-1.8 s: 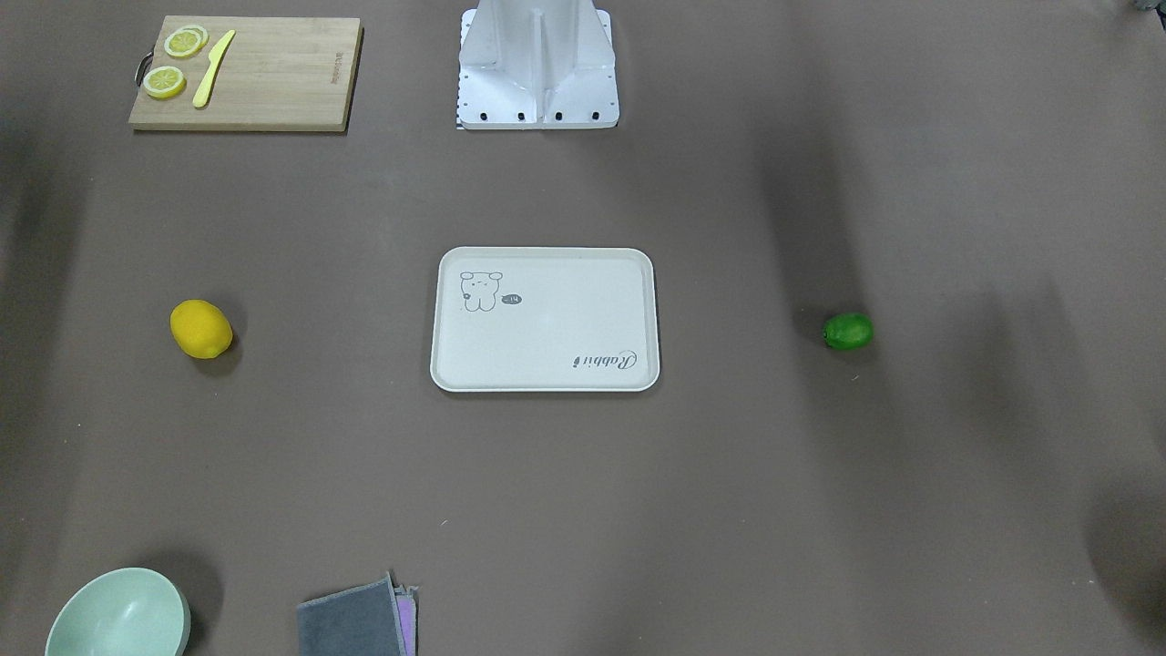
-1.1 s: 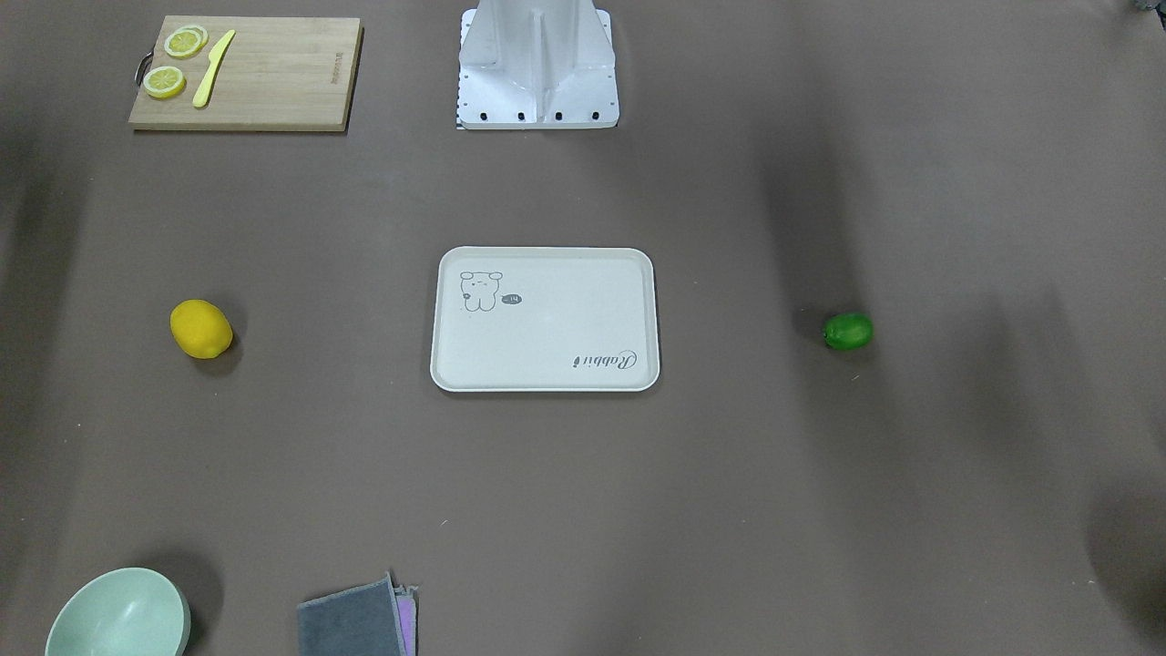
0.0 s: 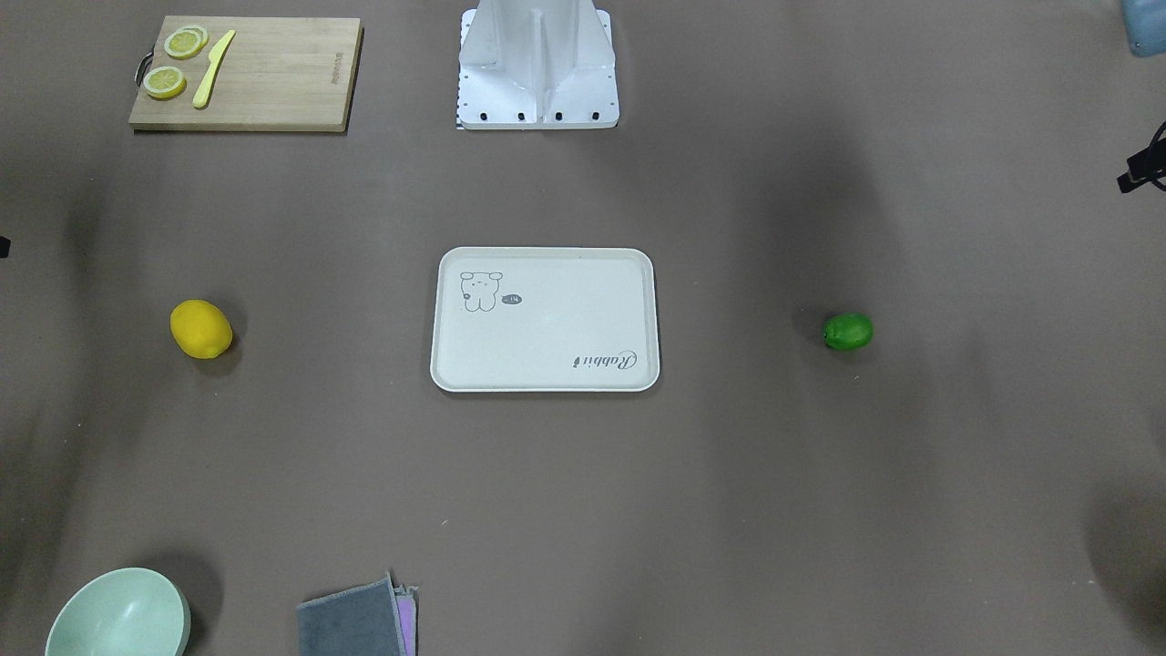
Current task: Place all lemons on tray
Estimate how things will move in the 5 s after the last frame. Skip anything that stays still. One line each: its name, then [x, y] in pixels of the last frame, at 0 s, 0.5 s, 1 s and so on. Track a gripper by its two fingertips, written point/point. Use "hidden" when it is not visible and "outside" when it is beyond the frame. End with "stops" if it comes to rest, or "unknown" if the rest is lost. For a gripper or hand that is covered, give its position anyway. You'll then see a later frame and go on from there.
yellow lemon: [202, 328] [202, 328] [202, 328] [202, 328] [202, 328] [202, 328] [202, 328] [206, 328] [247, 309] [287, 289] [328, 272]
green lime: [847, 332] [847, 332] [847, 332] [847, 332] [847, 332] [847, 332] [847, 332] [848, 331] [854, 326] [860, 320] [866, 314]
robot's left gripper: outside/[1125, 185] [1098, 216]/[1031, 225] [1018, 245]/[952, 253] [950, 271]/[887, 278] [911, 296]/[850, 302] [894, 322]/[836, 326] [884, 327]/[828, 332] [873, 328]/[820, 333] [862, 329]/[821, 332] [862, 324]/[820, 327] [887, 308]/[842, 313]
robot's right gripper: [5, 251]/outside [93, 264]/[20, 277] [161, 277]/[87, 297] [191, 314]/[122, 336] [218, 326]/[152, 349] [229, 325]/[163, 348] [236, 325]/[172, 348] [231, 329]/[170, 350] [236, 323]/[191, 340] [283, 279]/[240, 305] [357, 264]/[318, 298]

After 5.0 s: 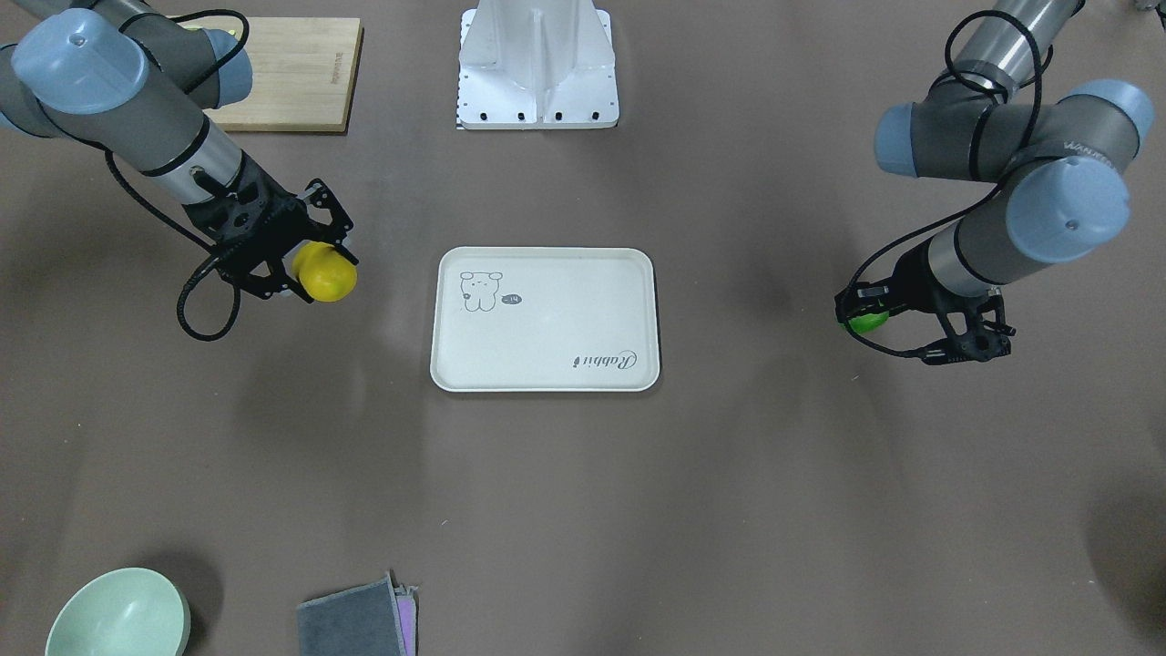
yellow lemon: [324, 272] [372, 279] [420, 286] [449, 295] [461, 304] [472, 313] stops
green lime: [865, 315] [871, 304] [876, 292] [843, 287] [776, 289] [709, 292] [675, 302] [641, 312] [614, 317] [606, 311] [599, 306]
robot's left gripper: [885, 310]/[841, 314] [918, 290]/[871, 296] [915, 280]/[863, 287] [881, 273]/[828, 283] [802, 265]/[750, 277] [737, 277]/[686, 291] [679, 308]/[633, 324] [650, 310]/[606, 325] [625, 298]/[584, 314] [619, 293]/[577, 309] [631, 287]/[574, 308]
robot's right gripper: [352, 264]/[313, 298] [418, 264]/[380, 300] [458, 272]/[423, 307] [476, 286]/[444, 320] [491, 282]/[458, 317] [493, 277]/[446, 325] [449, 305]/[395, 353] [356, 317]/[293, 360] [261, 300]/[195, 336] [171, 273]/[97, 294] [94, 257]/[17, 264]

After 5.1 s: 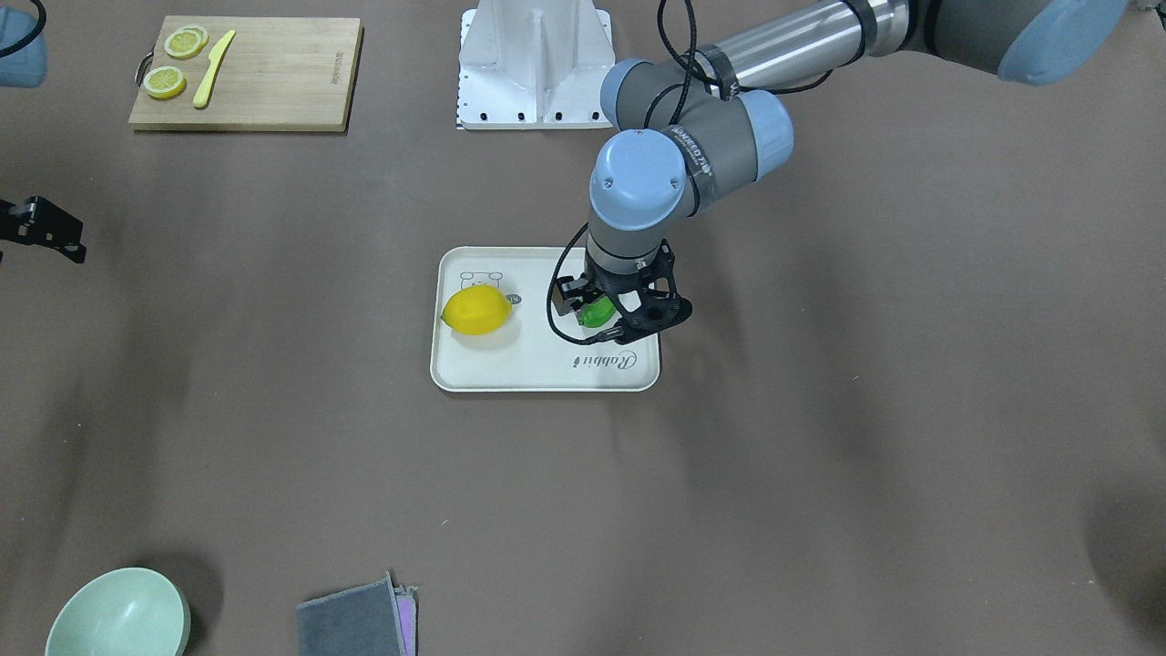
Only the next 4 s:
robot's left gripper: [641, 286]/[582, 308] [782, 279]/[717, 297] [930, 270]/[863, 282] [1043, 250]/[974, 256] [1102, 229]/[1035, 231] outside/[1109, 189] outside/[1156, 151] outside outside
robot's right gripper: [80, 258]/[2, 263] outside outside outside outside outside outside outside outside

